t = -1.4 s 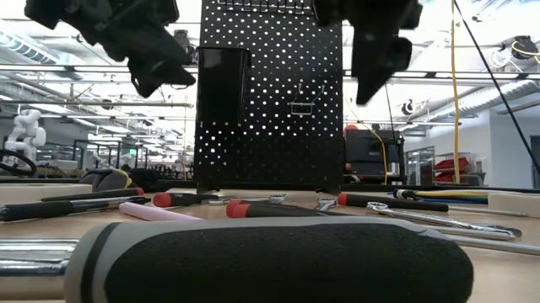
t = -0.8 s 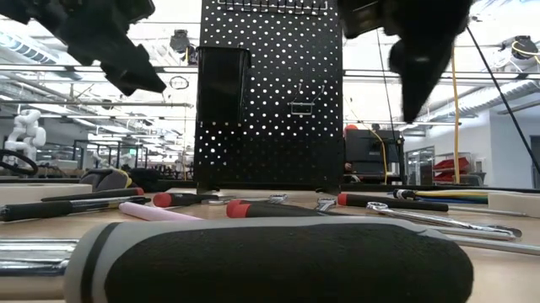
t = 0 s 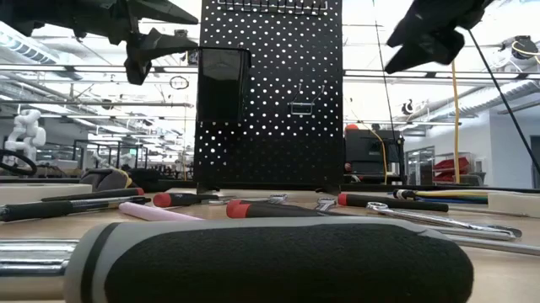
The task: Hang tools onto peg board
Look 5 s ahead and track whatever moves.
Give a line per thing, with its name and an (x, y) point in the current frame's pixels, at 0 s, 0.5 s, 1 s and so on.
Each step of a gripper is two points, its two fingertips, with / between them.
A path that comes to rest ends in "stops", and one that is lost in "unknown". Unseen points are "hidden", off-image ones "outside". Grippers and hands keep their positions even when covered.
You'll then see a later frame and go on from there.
pink marker: (165, 215) (165, 215) (165, 215) (165, 215) (165, 215) (165, 215) (165, 215) (165, 215) (165, 215) (177, 213) (178, 213)
long red-capped black screwdriver: (385, 229) (385, 229) (385, 229) (385, 229) (385, 229) (385, 229) (385, 229) (385, 229) (385, 229) (397, 228) (397, 228)
robot's left gripper: (197, 43)/(197, 21) (177, 80)/(177, 61) (140, 105)/(132, 87) (150, 65)/(142, 47) (153, 73)/(145, 53) (125, 125)/(119, 107) (74, 173)/(51, 160) (67, 197)/(36, 185) (68, 207)/(36, 195) (78, 201)/(50, 188) (123, 172)/(98, 161)
robot's right gripper: (386, 44)/(385, 69) (355, 38)/(357, 68) (339, 101)/(348, 120) (354, 98)/(373, 120) (258, 95)/(278, 124) (202, 86)/(224, 105) (157, 137)/(183, 145) (141, 143)/(170, 152) (137, 200)/(169, 202) (179, 252)/(182, 251) (169, 214)/(170, 214)

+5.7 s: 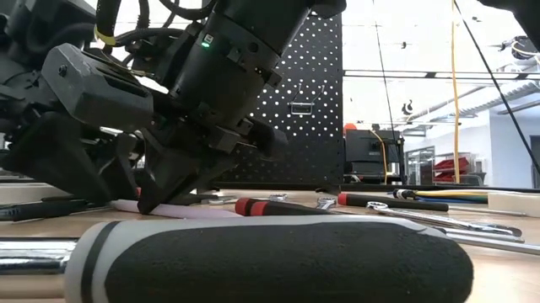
pink marker: (178, 212) (177, 212) (176, 212) (170, 211) (165, 209) (164, 205) (164, 201) (184, 188) (240, 130) hidden hidden
black and silver pen: (66, 207) (49, 208) (47, 208) (46, 208) (45, 208) (43, 208) (40, 208) (34, 209) stops
long red-capped black screwdriver: (397, 228) (397, 228) (397, 228) (396, 229) (396, 233) (401, 245) (410, 258) (418, 264) stops
robot's left gripper: (127, 213)/(99, 215) (108, 218)/(107, 218) (105, 218)/(105, 218) (113, 181)/(113, 181) (97, 201)/(97, 201) (88, 205)/(88, 205) (86, 206)/(86, 206) (92, 200)/(89, 199) (141, 52)/(131, 40) outside outside
robot's right gripper: (160, 208)/(162, 208) (156, 208)/(161, 208) (156, 213)/(171, 213) (155, 215)/(171, 215) (156, 215)/(171, 215) (154, 211)/(169, 211) (160, 218)/(183, 219) (179, 221)/(183, 221) (209, 89)/(212, 90) outside outside

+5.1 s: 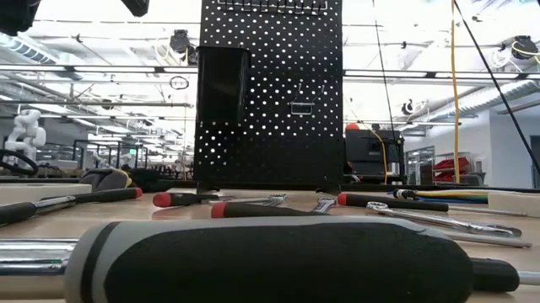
long red-capped black screwdriver: (370, 226) (366, 228) (361, 231) (352, 237) (348, 241) stops

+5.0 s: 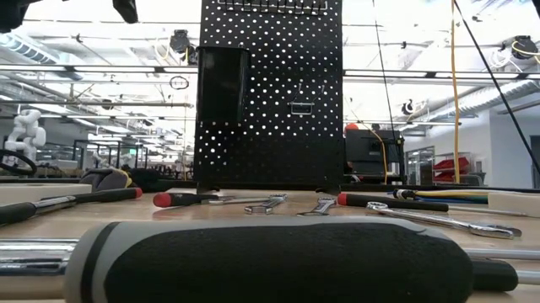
pink marker: hidden hidden hidden hidden (201, 1) (200, 3) (208, 9) (219, 12) hidden hidden hidden
robot's left gripper: outside outside outside outside outside outside outside outside outside outside (140, 3)/outside
robot's right gripper: outside outside outside outside outside outside outside outside (220, 2)/(222, 3) (217, 6)/(228, 11) outside

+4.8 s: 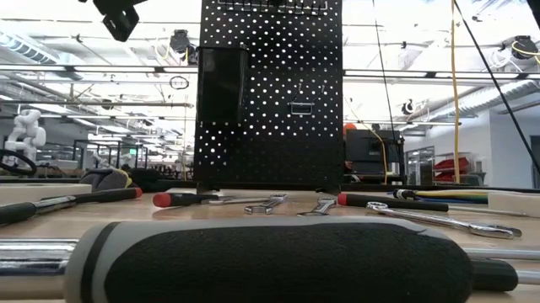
black and silver pen: (30, 209) (30, 209) (30, 209) (30, 209) (30, 209) (30, 209) (43, 209) (60, 207) (103, 203) (138, 171) (162, 122)
short red-capped black screwdriver: (194, 199) (194, 199) (194, 199) (194, 199) (194, 199) (194, 199) (194, 199) (194, 199) (197, 199) (206, 200) (219, 202)
robot's left gripper: outside (122, 42)/(105, 21) (94, 66)/(74, 37) (35, 118)/(30, 87) (45, 138)/(55, 128) (37, 182)/(49, 175) (40, 213)/(53, 208) (66, 221)/(78, 217) (133, 205)/(137, 206) (140, 210)/(139, 211) (162, 121)/(162, 121)
robot's right gripper: outside outside outside/(265, 20) outside/(326, 33) (370, 27)/(351, 59) (346, 17)/(330, 49) (335, 30)/(322, 57) (357, 38)/(337, 67) (336, 41)/(321, 67) outside/(273, 21) outside/(268, 25)

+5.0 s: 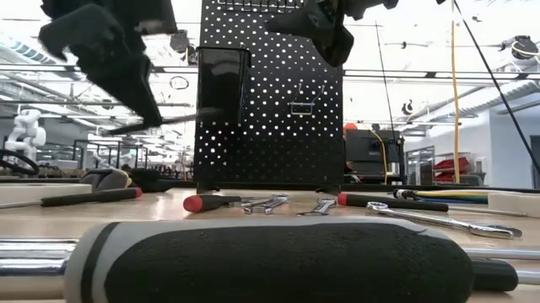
black and silver pen: (162, 122) hidden hidden hidden hidden hidden hidden hidden (222, 7) (221, 20) hidden
robot's left gripper: (162, 121)/(162, 121) outside outside outside outside outside outside outside outside (161, 28)/(161, 23) (161, 27)/(161, 22)
robot's right gripper: outside/(268, 25) outside outside outside outside outside outside outside outside outside (222, 12)/(229, 17)

